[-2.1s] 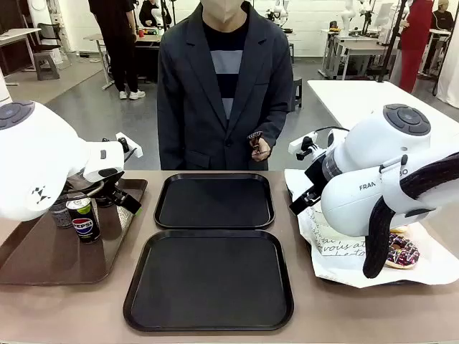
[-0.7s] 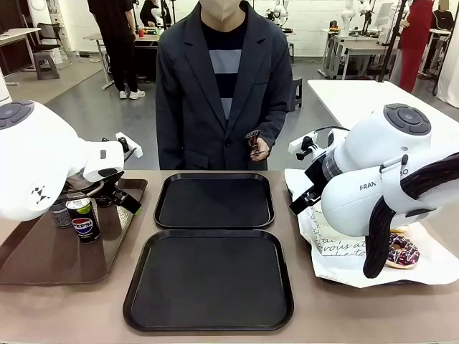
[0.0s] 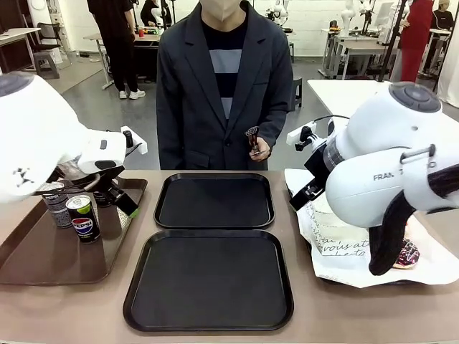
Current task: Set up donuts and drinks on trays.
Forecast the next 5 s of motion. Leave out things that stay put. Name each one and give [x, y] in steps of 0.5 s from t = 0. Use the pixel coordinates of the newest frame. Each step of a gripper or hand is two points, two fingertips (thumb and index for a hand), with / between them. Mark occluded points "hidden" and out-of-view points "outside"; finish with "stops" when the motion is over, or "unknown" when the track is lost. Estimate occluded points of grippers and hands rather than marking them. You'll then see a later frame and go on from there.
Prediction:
yellow iced donut: hidden hidden hidden [368, 197] [368, 197] [368, 197] [368, 197] [366, 197] [366, 184] [359, 166] [344, 149]
white printed paper holder: [328, 199] [328, 199] [328, 199] [328, 199] [328, 199] [328, 199] [328, 199] [328, 199] [328, 199] [322, 192] [311, 181]
metal tongs: [253, 140] [251, 140] [247, 140] [247, 141] [261, 142] [306, 144] [364, 159] [380, 169] [377, 163] [365, 153] [347, 145]
hand on the left: outside outside outside outside outside outside outside outside [181, 168]/[175, 172] [203, 166]/[199, 173] [238, 163]/[238, 174]
hand on the right: [257, 142]/[251, 153] [256, 141]/[251, 154] [252, 140]/[251, 155] [255, 141]/[256, 155] [272, 141]/[274, 153] [314, 139]/[321, 149] [361, 150]/[377, 159] [375, 160]/[392, 168] [372, 157]/[387, 162] [359, 152]/[374, 155] [341, 148]/[355, 150]
robot's left gripper: [134, 214]/[112, 195] [109, 217]/[86, 193] [120, 213]/[98, 196] [90, 170]/[90, 182] [21, 144]/[39, 179] outside/[12, 187] outside outside outside outside/[0, 186] [41, 142]/[15, 165]
robot's right gripper: [319, 190]/[294, 207] [323, 189]/[297, 210] [326, 187]/[297, 204] [355, 170]/[341, 155] [413, 184]/[422, 153] [432, 209]/[437, 178] [458, 210]/outside stops

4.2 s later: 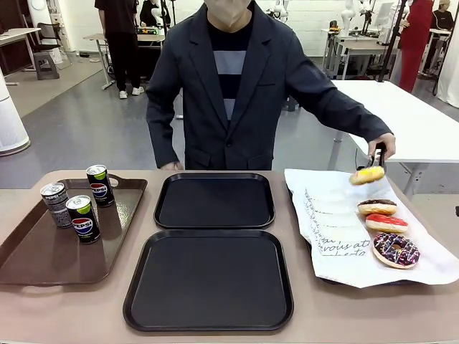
yellow iced donut: [367, 176] [353, 159] [339, 142] [315, 127] [256, 124] [218, 134] [209, 152] [221, 207] [243, 273] [252, 294] [252, 294]
white printed paper holder: [328, 199] [317, 188] [306, 177] [274, 167] [207, 159] [210, 156] [209, 162] [224, 220] [248, 283] [256, 301] [255, 300]
metal tongs: [377, 158] [358, 150] [340, 142] [317, 135] [277, 130] [250, 133] [250, 134] [259, 130] [267, 132] [266, 133] [259, 133]
hand on the left: [181, 168]/[175, 172] [217, 165]/[214, 173] [252, 161]/[254, 174] [258, 156]/[261, 169] [193, 146]/[192, 153] [194, 144]/[196, 153] [191, 149]/[193, 159] [203, 200]/[204, 218] [224, 260]/[224, 286] [209, 223]/[206, 241] [177, 148]/[173, 153]
hand on the right: [370, 153]/[385, 158] [352, 150]/[366, 153] [334, 147]/[347, 148] [313, 142]/[324, 143] [282, 131]/[284, 139] [258, 131]/[259, 139] [257, 134]/[258, 144] [261, 133]/[263, 148] [262, 133]/[267, 148] [261, 134]/[265, 149] [256, 135]/[257, 151]
robot's left gripper: outside [7, 136]/[5, 169] [54, 160]/[19, 175] [78, 181]/[42, 187] [90, 190]/[55, 194] [88, 189]/[54, 193] [92, 195]/[56, 195] [94, 206]/[55, 208] [98, 206]/[61, 209] [99, 209]/[62, 212] [87, 215]/[77, 215]

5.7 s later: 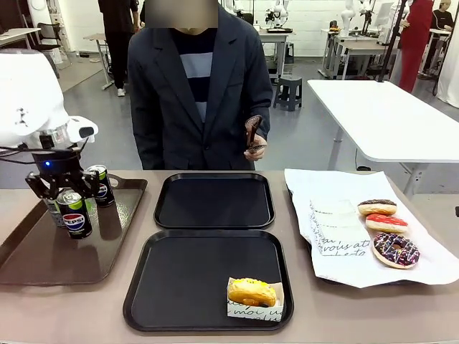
chocolate iced donut: [377, 208] [377, 208] [377, 208] [376, 207] [371, 197] [359, 174] [339, 150] [329, 137] [323, 130] [281, 130] [231, 131]
white printed paper holder: [333, 212] [333, 212] [333, 212] [333, 212] [333, 212] [333, 212] [333, 212] [333, 212] [309, 189] [264, 173] [216, 161]
metal tongs: [254, 135] [280, 143] [357, 156] [401, 172] [399, 170] [374, 160] [333, 156] [318, 151] [315, 147] [290, 144] [261, 140]
black Pepsi can: [75, 215] [46, 209] [62, 214] [104, 234] [156, 263] [172, 263] [170, 258] stops
hand on the left: outside outside outside outside outside outside [251, 156]/[253, 165] [303, 186]/[302, 200] [291, 176]/[293, 193] [248, 162]/[249, 176] [203, 149]/[201, 159]
hand on the right: [251, 136]/[251, 151] [280, 141]/[288, 156] [353, 146]/[372, 156] [400, 158]/[416, 170] [400, 159]/[412, 170] [373, 150]/[385, 157] [326, 150]/[333, 160] [312, 147]/[317, 158] [308, 145]/[312, 158] [289, 142]/[291, 153] [266, 138]/[266, 148]
robot's left gripper: [88, 210]/[65, 211] [65, 201]/[37, 200] [70, 206]/[43, 205] [123, 225]/[97, 221] [178, 264]/[154, 255] [186, 261]/[164, 252] [190, 254]/[164, 243] [191, 242]/[155, 229] [156, 232]/[118, 219] [116, 231]/[76, 220] [119, 234]/[79, 222]

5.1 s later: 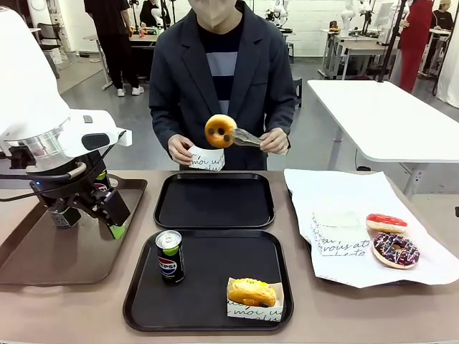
chocolate iced donut: [221, 131] [211, 146] [212, 146] [225, 166] [238, 187] [248, 203] stops
white printed paper holder: [206, 158] [209, 158] [212, 156] [225, 174] [238, 193] [249, 209] stops
metal tongs: [255, 140] [246, 138] [253, 125] [257, 126] [261, 128] [260, 129] [246, 127] [246, 127] [257, 130] [282, 130] [294, 130]
hand on the left: [194, 146]/[191, 156] [194, 143]/[195, 153] [196, 143]/[198, 151] [197, 148]/[197, 155] [198, 152]/[195, 158] [198, 156]/[194, 161] outside outside outside [243, 151]/[250, 160] [314, 194]/[322, 205]
hand on the right: [261, 138]/[261, 147] [251, 135]/[254, 141] [263, 128]/[263, 138] [262, 131]/[264, 141] [262, 134]/[265, 144] [259, 136]/[262, 147] [249, 137]/[248, 146] [249, 137]/[248, 146] [257, 141]/[258, 149] [275, 137]/[283, 147] [285, 129]/[293, 145]
robot's left gripper: [119, 234]/[79, 222] [80, 179]/[38, 175] [59, 164]/[17, 166] [60, 165]/[18, 167] [60, 165]/[18, 167] [71, 169]/[33, 171] [70, 177]/[33, 179] [69, 186]/[33, 188] [72, 196]/[36, 199] [76, 198]/[42, 202] [70, 205]/[54, 207]

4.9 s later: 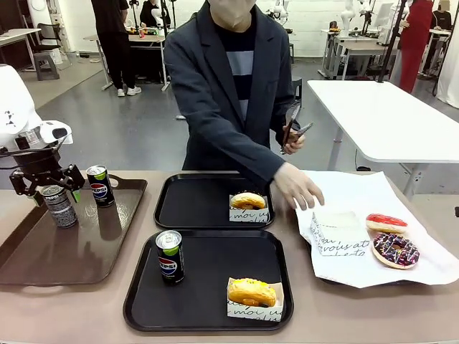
red iced donut: [387, 224] [387, 224] [387, 224] [387, 224] [369, 209] [324, 172] [279, 135] [218, 133] [217, 145] [241, 174] [246, 181]
white printed paper holder: [336, 225] [333, 216] [256, 148] [204, 147] [204, 146] [209, 150] [214, 154] [215, 153] [219, 154] [243, 182] [247, 187]
metal tongs: [293, 130] [298, 129] [304, 134] [364, 170] [381, 178] [343, 154] [305, 130] [255, 128] [252, 125] [282, 112] [279, 109]
soda can with white print: [59, 205] [60, 205] [55, 207] [28, 195] [30, 189] [69, 183] [108, 178] [151, 186] [152, 192] [38, 199] [54, 201]
hand on the left: [314, 193]/[323, 204] [313, 199]/[318, 206] [238, 141]/[242, 156] [192, 138]/[189, 147] [191, 135]/[189, 141] [195, 139]/[195, 147] [199, 143]/[201, 153] [199, 140]/[202, 150] [203, 144]/[206, 152] [226, 172]/[231, 181] [209, 163]/[208, 170]
hand on the right: [284, 129]/[292, 145] [289, 128]/[296, 145] [296, 135]/[303, 150] [353, 162]/[372, 171] [372, 168]/[395, 174] [344, 145]/[358, 153] [316, 122]/[321, 132] [260, 125]/[260, 133] [262, 122]/[258, 131] [283, 118]/[286, 128] [281, 120]/[283, 128]
robot's left gripper: [74, 202]/[47, 205] [71, 205]/[51, 207] [68, 206]/[46, 208] [39, 192]/[13, 192] [28, 191]/[1, 191] [46, 186]/[20, 186] [116, 177]/[94, 175] [163, 187]/[144, 183] [163, 195]/[145, 190] [57, 197]/[42, 191] [69, 204]/[54, 197]

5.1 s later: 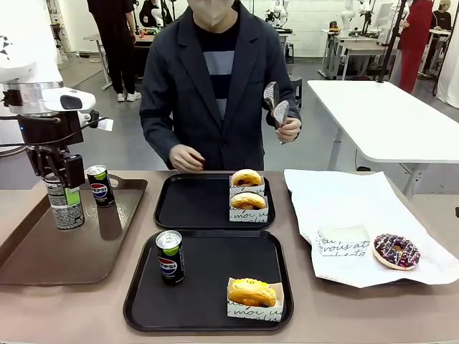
dark sprinkled donut: [397, 252] [397, 252] [397, 252] [397, 252] [397, 252] [397, 252] [397, 252] [397, 252] [397, 252] [397, 252] [352, 178]
white printed paper holder: [343, 242] [343, 242] [343, 242] [343, 242] [343, 242] [343, 240] [323, 218] [226, 152] [200, 138] [202, 136] [207, 145]
metal tongs: [277, 110] [258, 110] [256, 109] [271, 114] [289, 117] [304, 123] [314, 132] [344, 167] [375, 209] [379, 219] [346, 166]
soda can with white print: [64, 201] [62, 196] [63, 196] [104, 187] [128, 181] [128, 181] [129, 181] [138, 178] [95, 188] [88, 191] [133, 181]
hand on the left: [204, 159]/[201, 166] outside outside [194, 140]/[198, 153] [254, 157]/[259, 167] [325, 224]/[330, 231] [307, 206]/[312, 215] [210, 142]/[214, 152] [188, 128]/[190, 138] [190, 127]/[191, 137] [194, 133]/[195, 143]
hand on the right: [279, 120]/[280, 128] [260, 123]/[261, 131] [259, 122]/[259, 130] [270, 125]/[271, 133] [283, 121]/[288, 136] [296, 122]/[304, 134] [303, 128]/[313, 140] [324, 151]/[341, 161] [351, 188]/[369, 192] [356, 197]/[373, 206] [336, 154]/[351, 163]
robot's left gripper: [73, 203]/[58, 197] [71, 198]/[56, 192] [71, 198]/[55, 193] [106, 194]/[91, 186] [137, 185]/[121, 178] [137, 185]/[122, 178] [137, 185]/[122, 178] [148, 182]/[133, 175] [109, 191]/[99, 182] [94, 195]/[84, 185] [149, 183]/[137, 174]

